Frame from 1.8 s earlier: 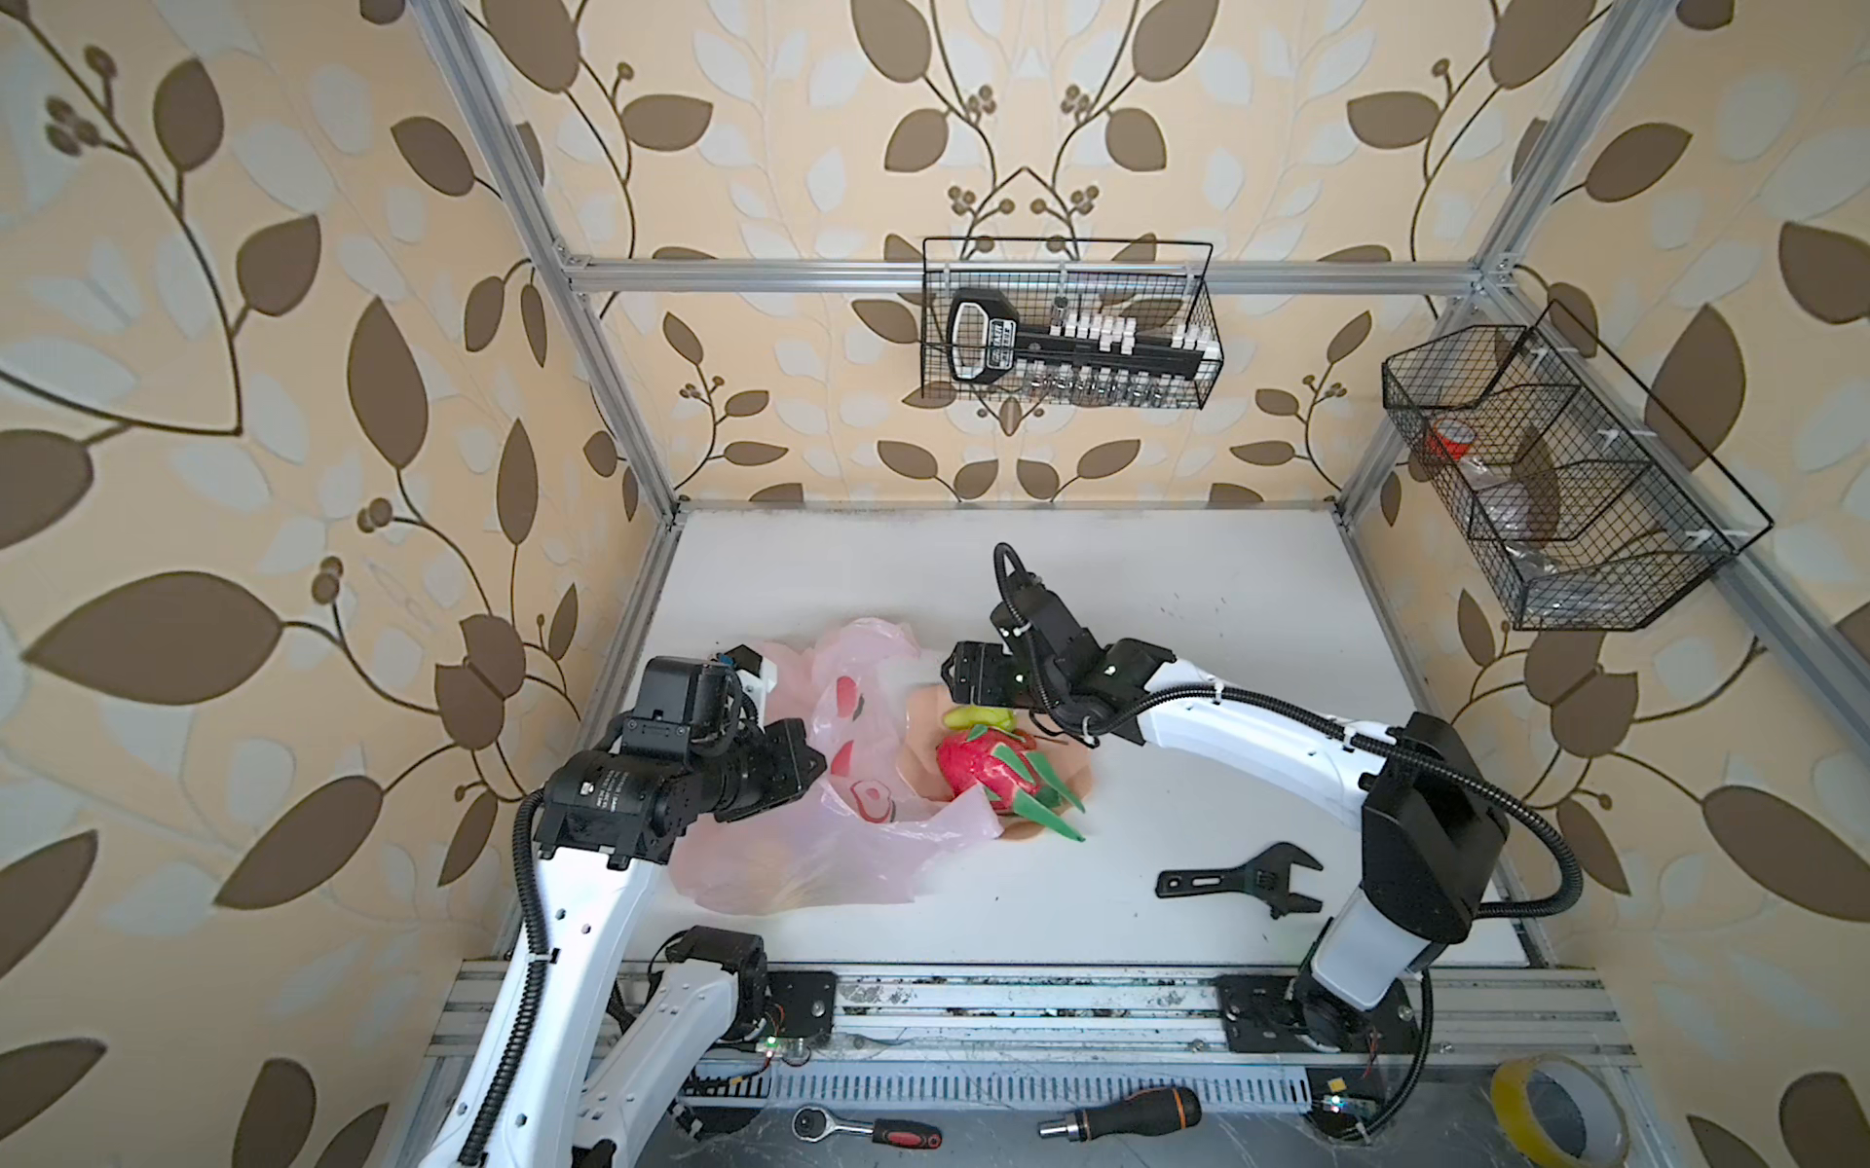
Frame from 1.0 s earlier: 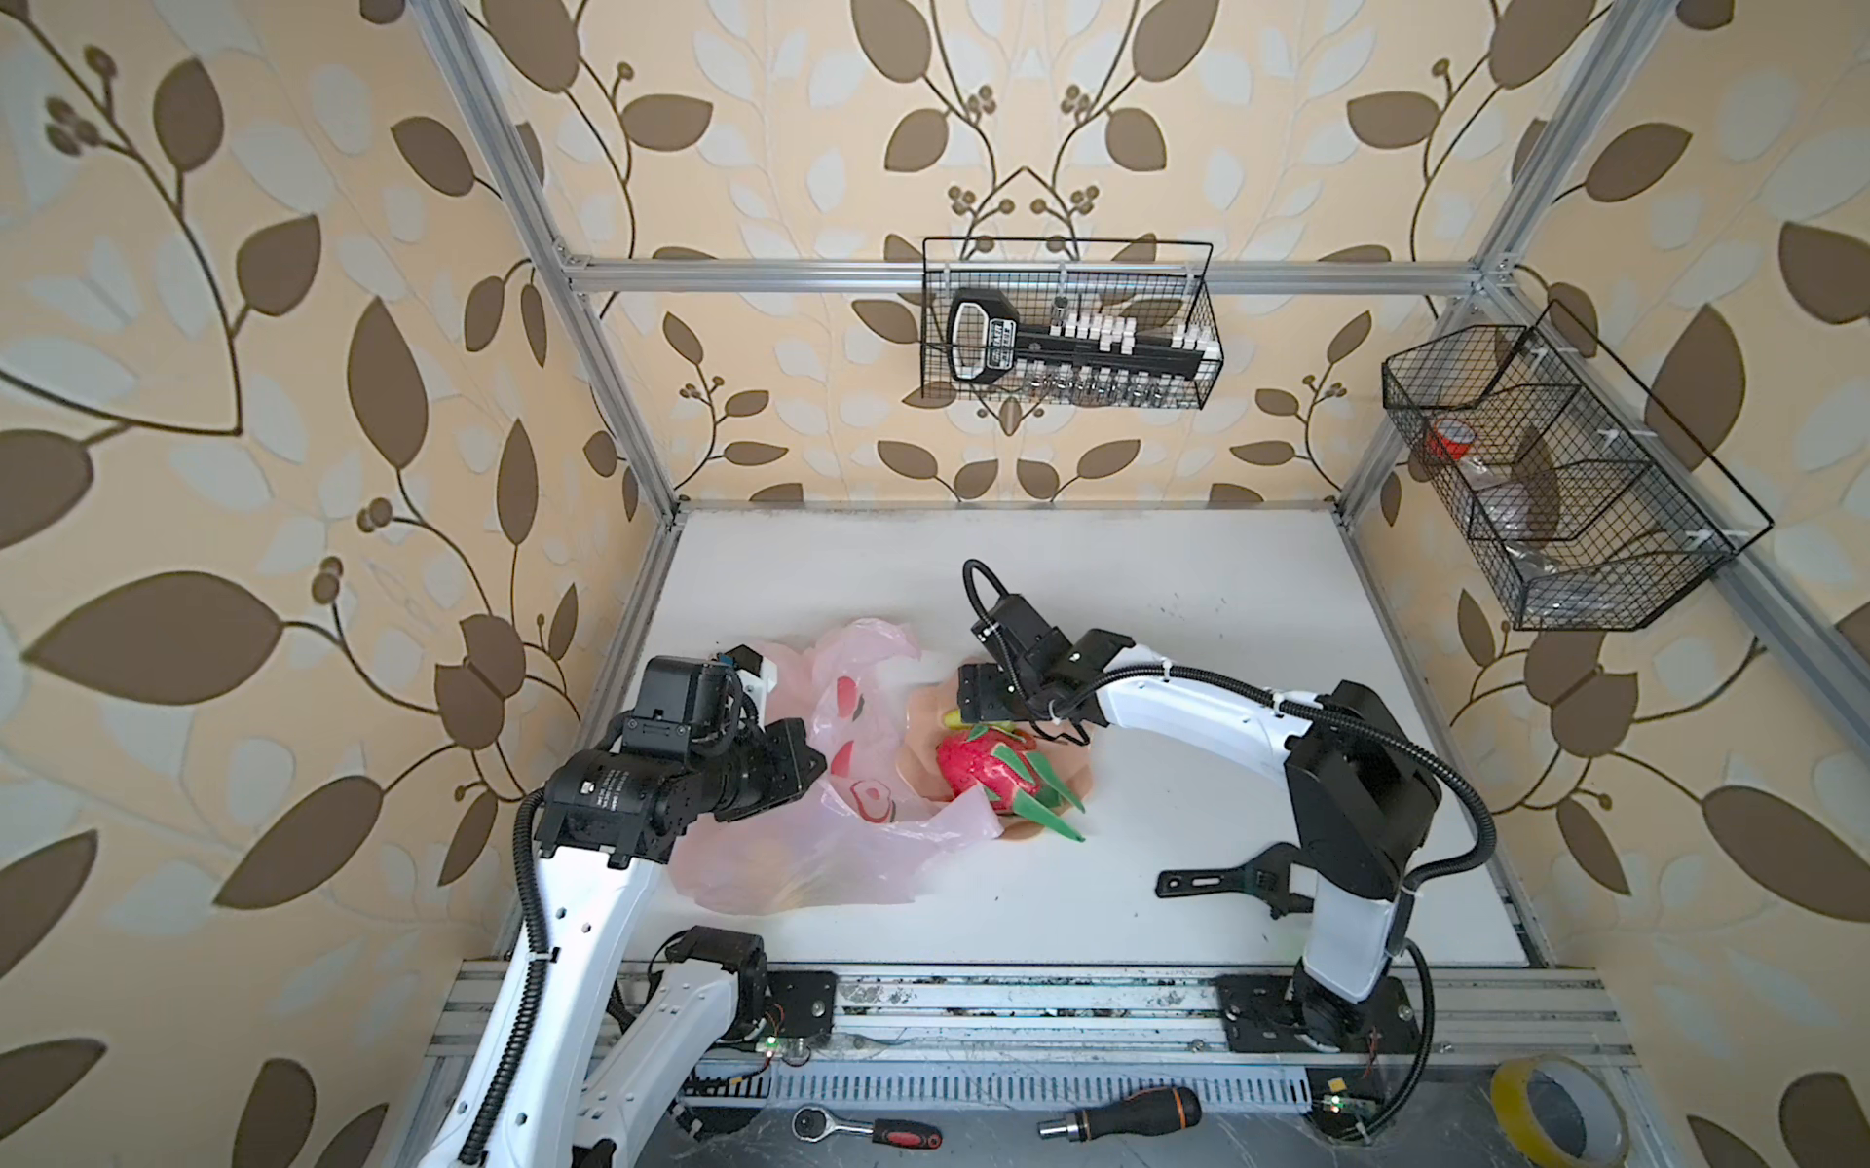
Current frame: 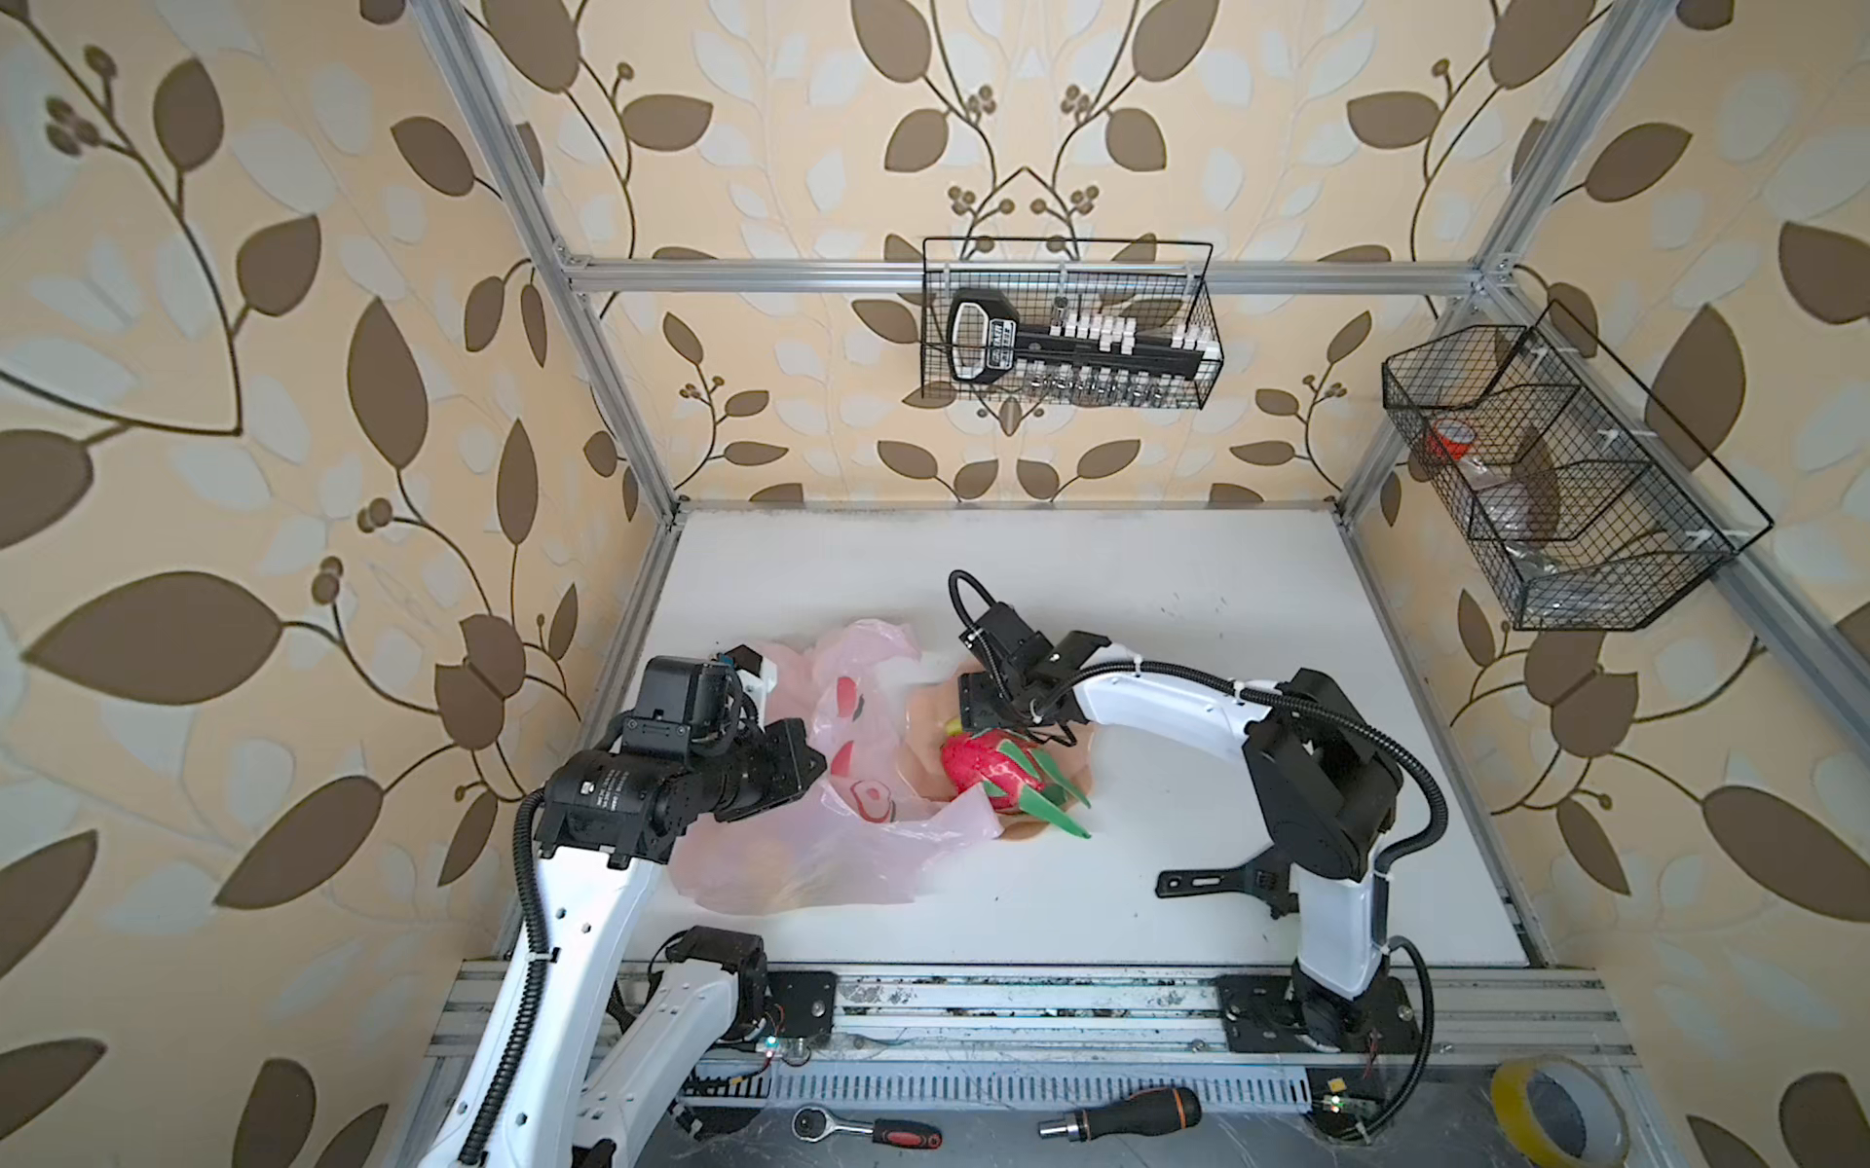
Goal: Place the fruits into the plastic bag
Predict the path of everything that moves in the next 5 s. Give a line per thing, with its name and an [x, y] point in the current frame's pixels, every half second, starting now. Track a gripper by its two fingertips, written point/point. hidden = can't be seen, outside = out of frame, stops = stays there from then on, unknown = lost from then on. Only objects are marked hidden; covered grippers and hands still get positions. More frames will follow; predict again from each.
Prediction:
yellow banana: [985, 724] [988, 727] [983, 725] [982, 724] [982, 724] [982, 724] [981, 723] [976, 714] [981, 705] [993, 683] [1005, 661]
robot's left gripper: [821, 763]/[823, 762] [821, 763]/[824, 762] [821, 763]/[824, 762] [822, 763]/[824, 762] [820, 765]/[823, 765] [805, 790]/[807, 789] [785, 808]/[788, 807] [784, 809]/[787, 808] [786, 805]/[789, 804] [793, 795]/[796, 795] [810, 770]/[812, 769]
robot's right gripper: [964, 711]/[1014, 708] [976, 706]/[1008, 705] [978, 693]/[1008, 692] [959, 699]/[1013, 697] [953, 714]/[1014, 705] [952, 718]/[1013, 708] [951, 721]/[1011, 711] [960, 717]/[1001, 710] [968, 703]/[1002, 699] [992, 670]/[1023, 670] [1009, 664]/[1038, 667]

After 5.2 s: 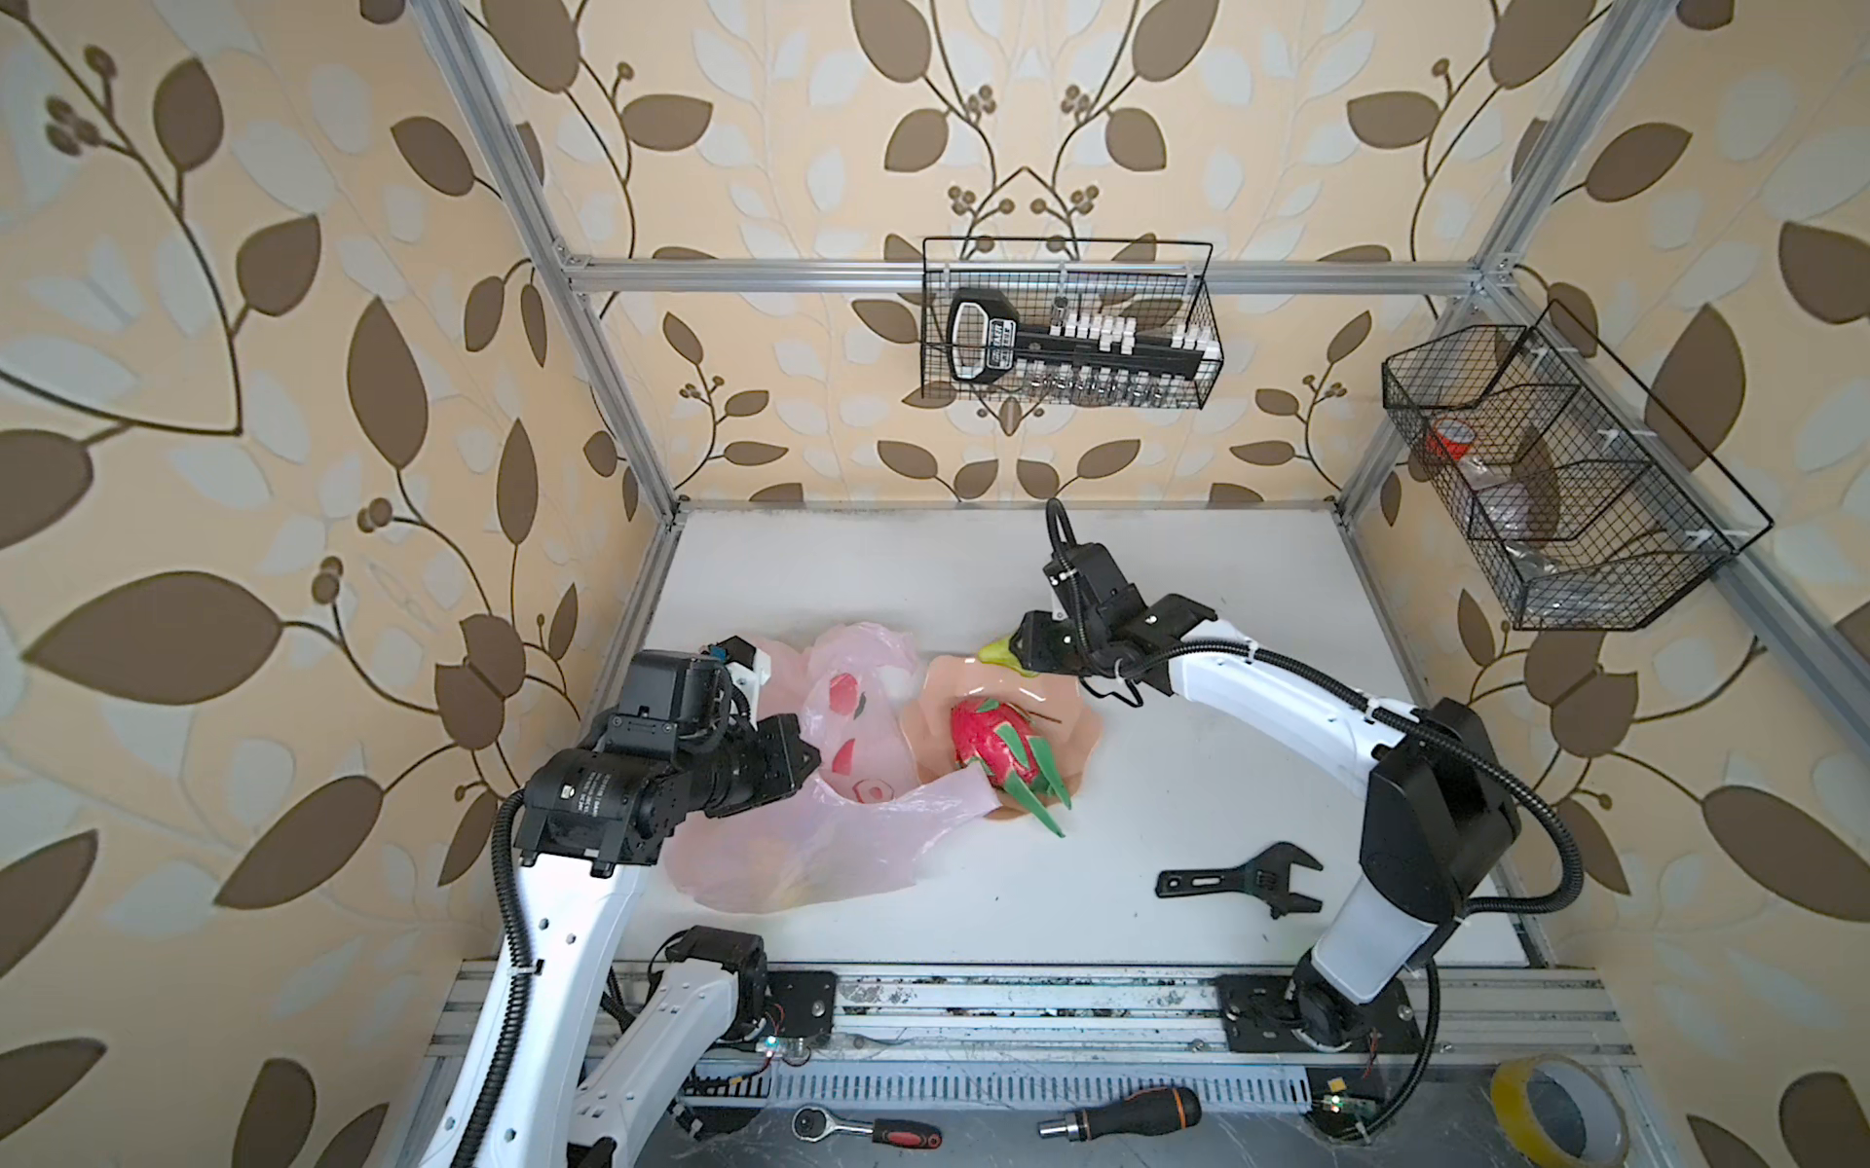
yellow banana: [1011, 654] [1017, 686] [947, 710] [859, 759] hidden hidden hidden hidden hidden hidden hidden
robot's right gripper: [1013, 646]/[1042, 650] [1018, 675]/[1044, 682] [953, 696]/[974, 704] [864, 739]/[884, 747] [782, 796]/[803, 804] [751, 816]/[797, 833] [768, 781]/[820, 805] [792, 764]/[844, 786] [845, 733]/[901, 746] [931, 706]/[995, 703] [982, 729]/[1044, 688]

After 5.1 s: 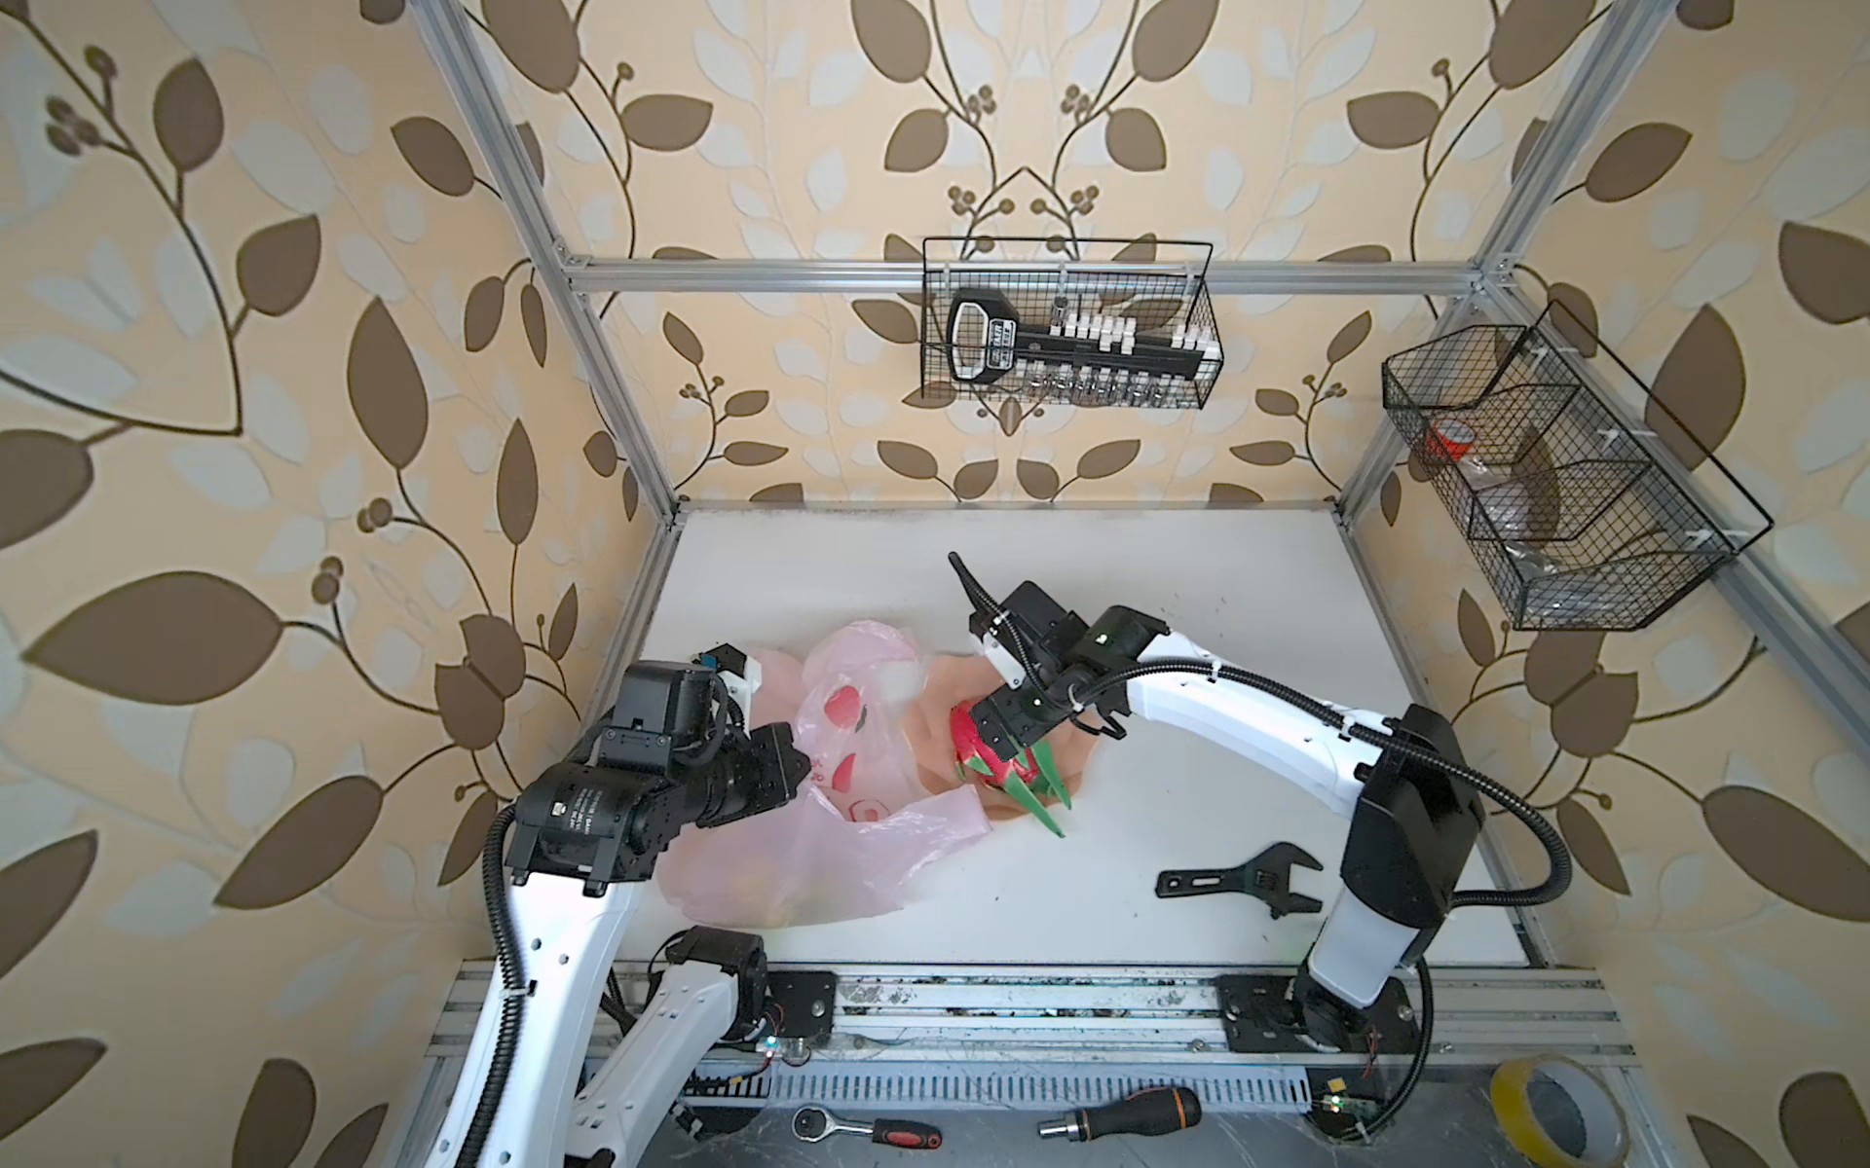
robot's right gripper: [983, 738]/[1043, 694] [976, 752]/[1029, 703] [970, 762]/[1020, 711] [967, 761]/[1015, 708] [967, 761]/[1014, 707] [961, 754]/[1008, 705] [970, 748]/[1018, 705] [987, 707]/[1041, 676] [993, 694]/[1048, 678] [1000, 702]/[1046, 708] [983, 705]/[1021, 716]

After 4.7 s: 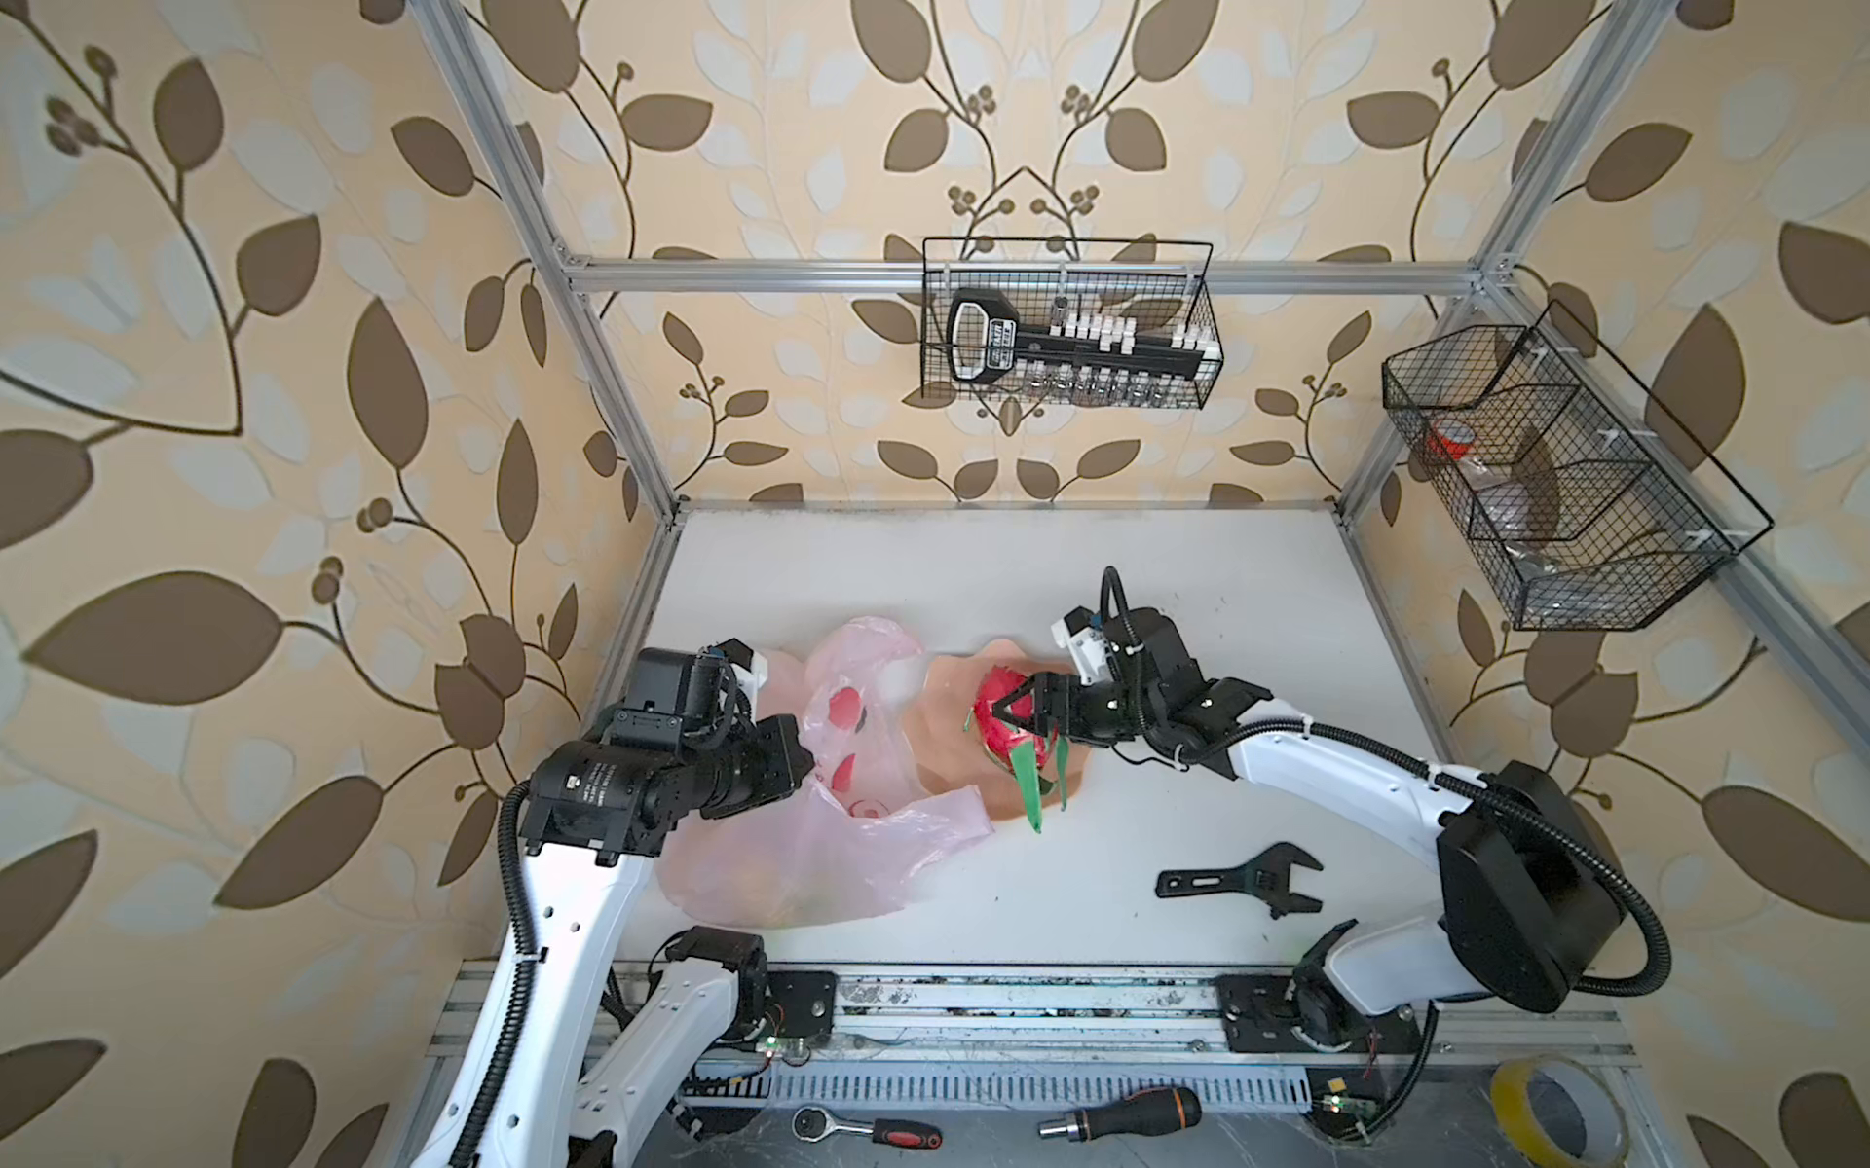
red and green dragon fruit: [1014, 724] [960, 714] [875, 734] [853, 727] [839, 736] [827, 783] stops
robot's left gripper: [808, 761]/[811, 760] [810, 759]/[813, 757] [817, 747]/[819, 747] [823, 743]/[825, 742] [825, 727]/[827, 726] [825, 725]/[827, 724] [823, 727]/[825, 726] [813, 740]/[815, 739] stops
robot's right gripper: [996, 711]/[1038, 721] [954, 700]/[990, 711] [862, 730]/[897, 737] [827, 703]/[862, 718] [795, 730]/[834, 746] [765, 780]/[809, 797] [763, 762]/[811, 778] [773, 749]/[818, 767] [785, 735]/[830, 751] [873, 705]/[933, 708] [963, 722]/[1022, 707]

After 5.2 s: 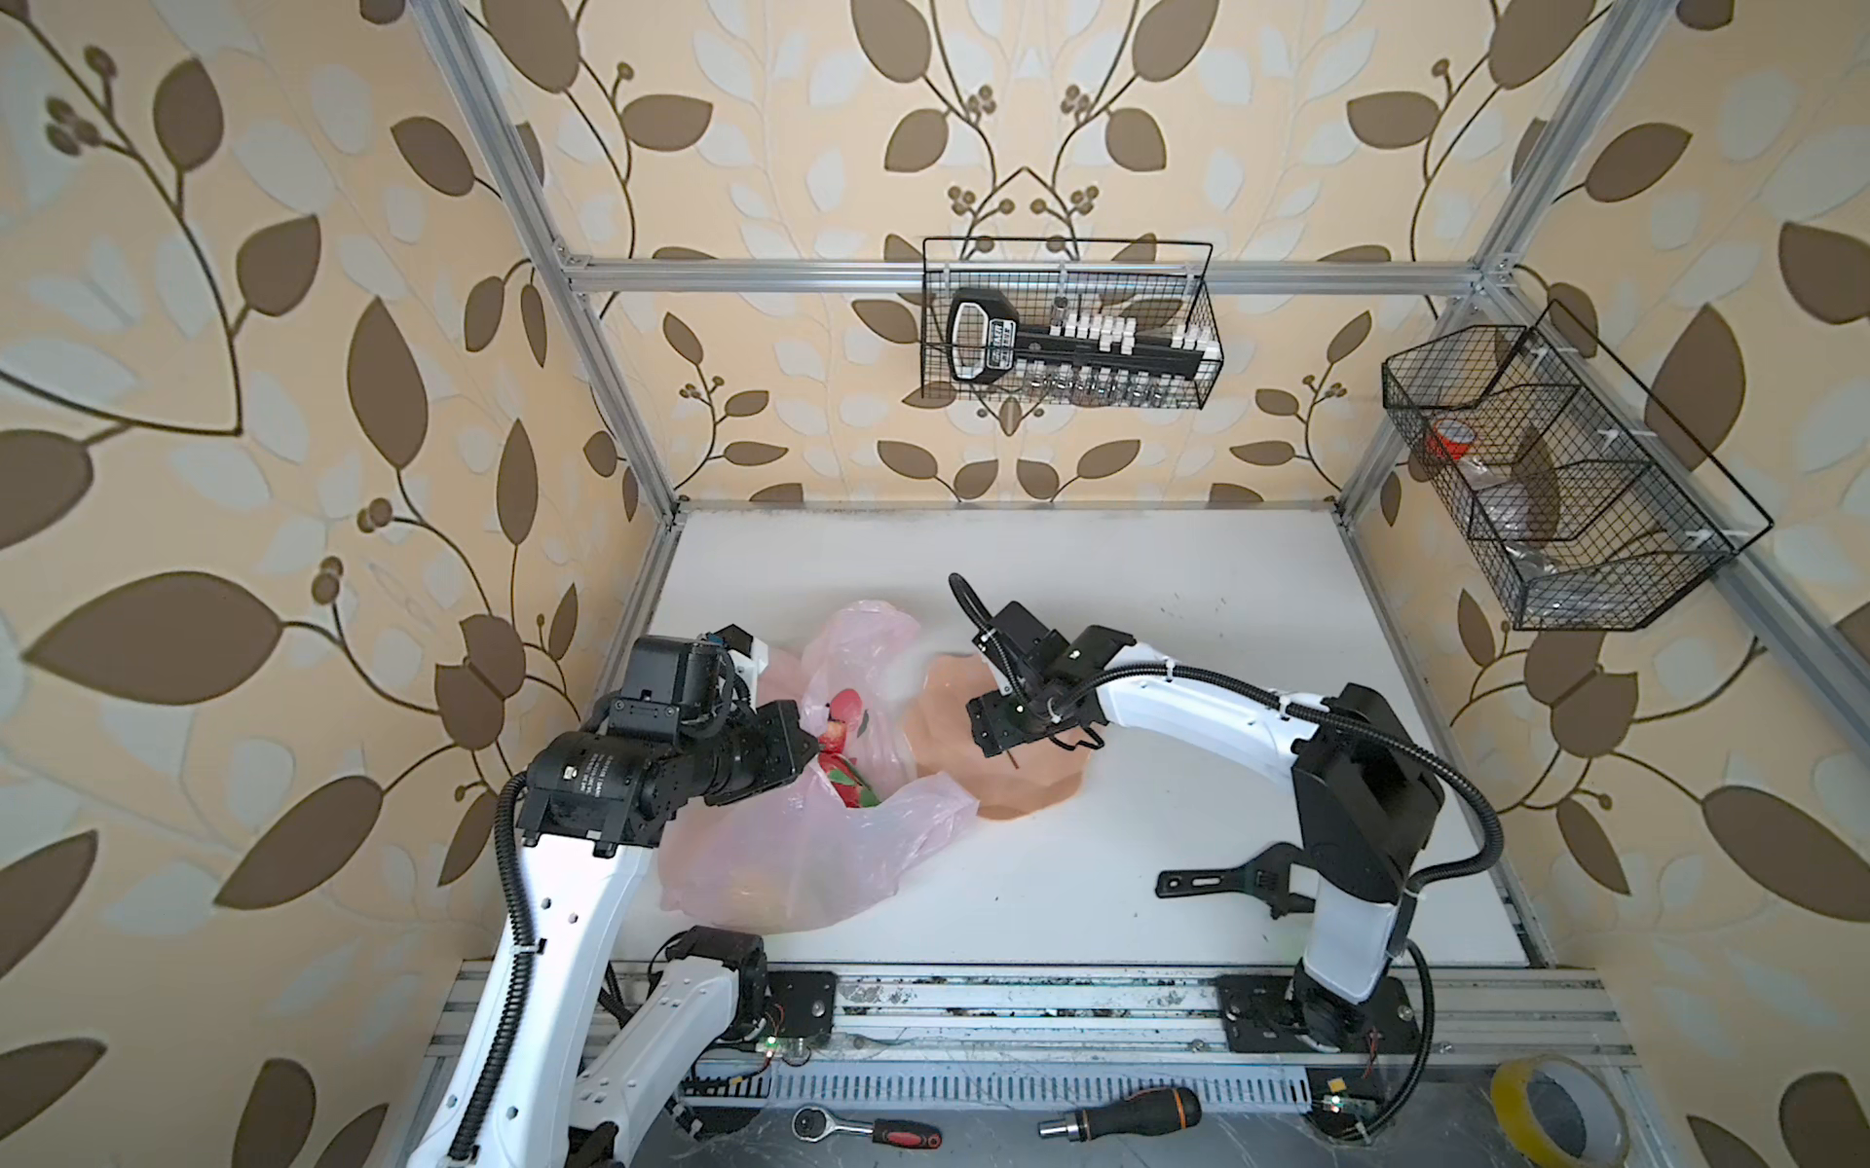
small red fruit with stem: hidden hidden hidden hidden hidden hidden hidden [967, 707] [926, 710] hidden hidden
robot's right gripper: [976, 739]/[1028, 721] [975, 745]/[1012, 730] [969, 743]/[1001, 730] [967, 739]/[994, 728] [969, 738]/[992, 729] [973, 688]/[996, 682] [978, 721]/[999, 721] [955, 708]/[972, 714] [849, 736]/[862, 747] [748, 793]/[774, 809] [752, 802]/[780, 819]

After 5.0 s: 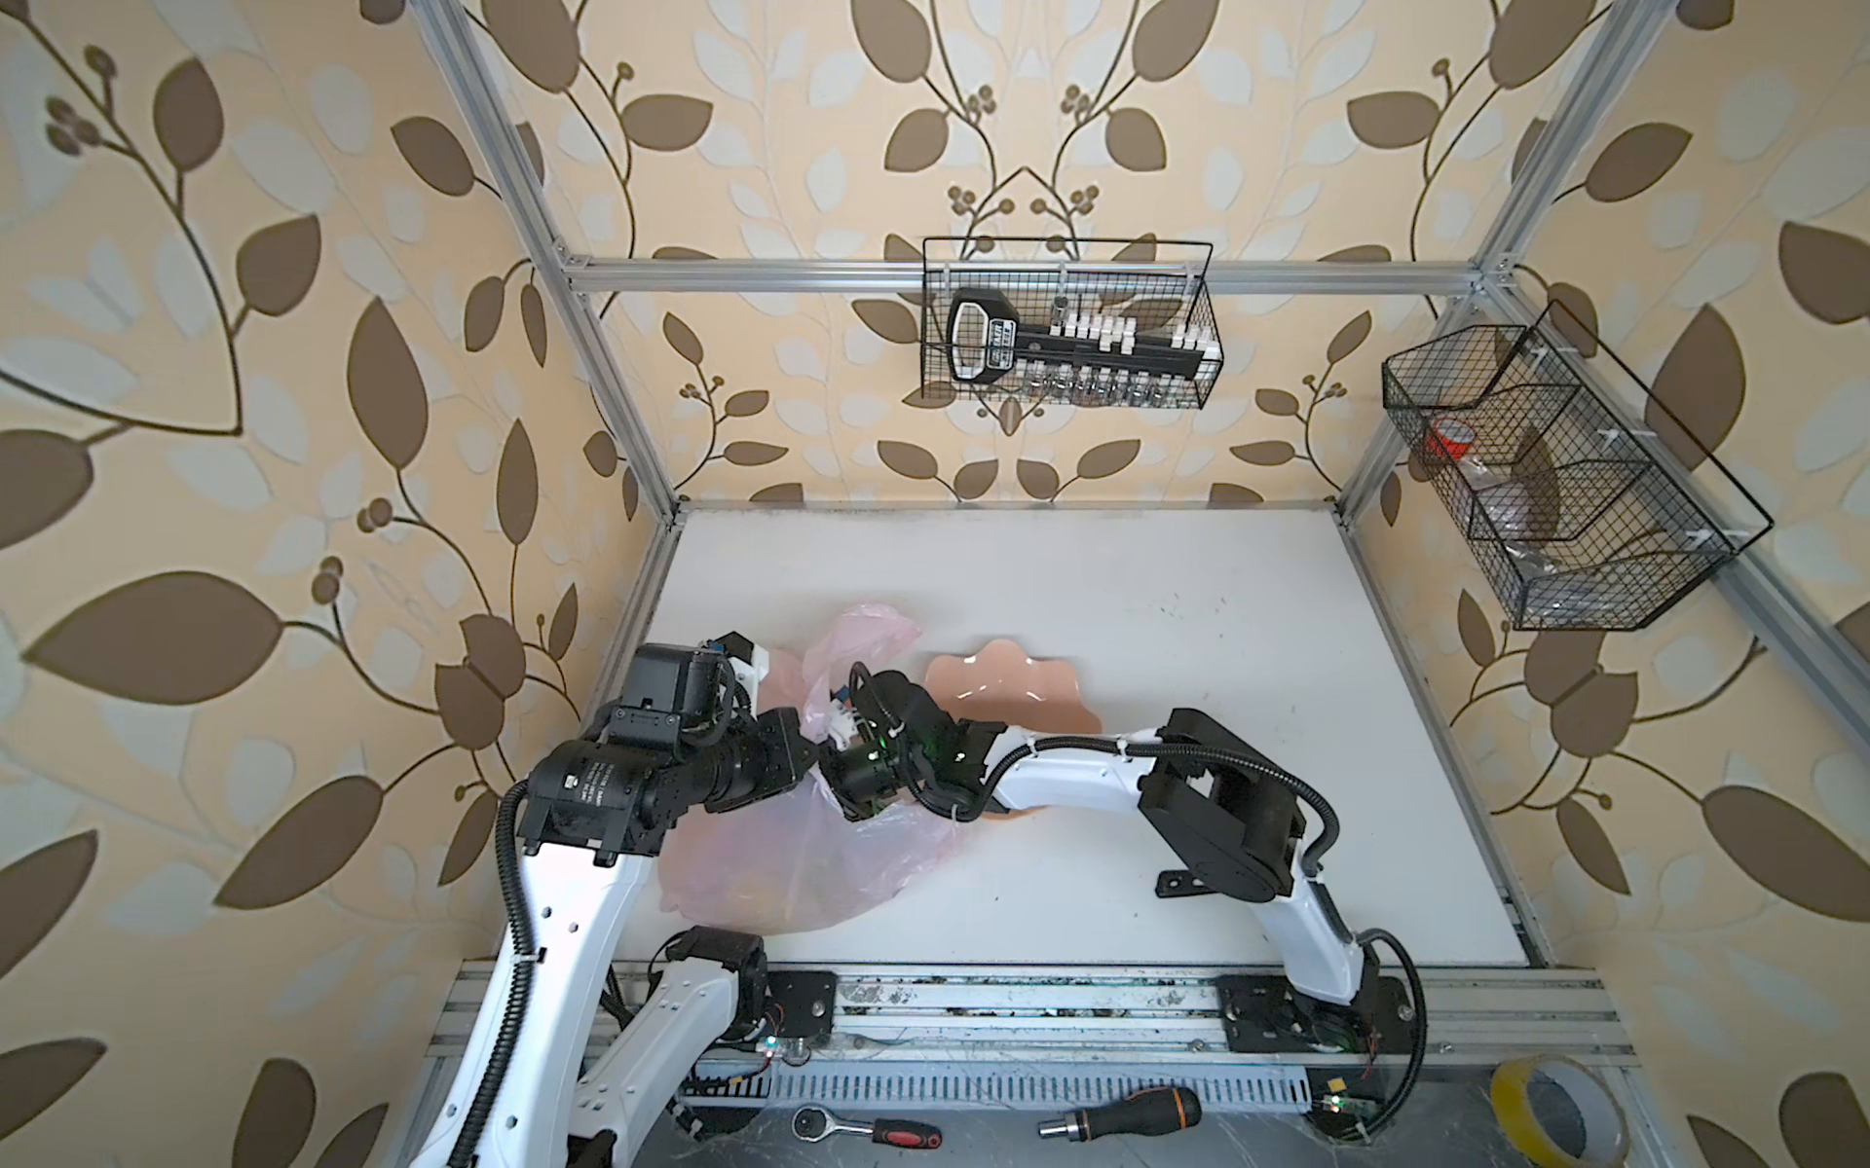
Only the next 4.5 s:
robot's left gripper: [813, 752]/[815, 751] [812, 755]/[814, 754] [812, 754]/[815, 753] [813, 753]/[816, 753] [814, 753]/[816, 752] [814, 753]/[816, 752] [796, 749]/[832, 735] [789, 631]/[849, 613] [861, 578]/[924, 593] [857, 603]/[909, 642]
robot's right gripper: [752, 802]/[780, 819] [815, 736]/[850, 752] [925, 714]/[971, 712] [998, 815]/[1038, 772] [965, 858]/[991, 799] [928, 850]/[947, 803] [924, 840]/[925, 838] [929, 846]/[930, 843] stops

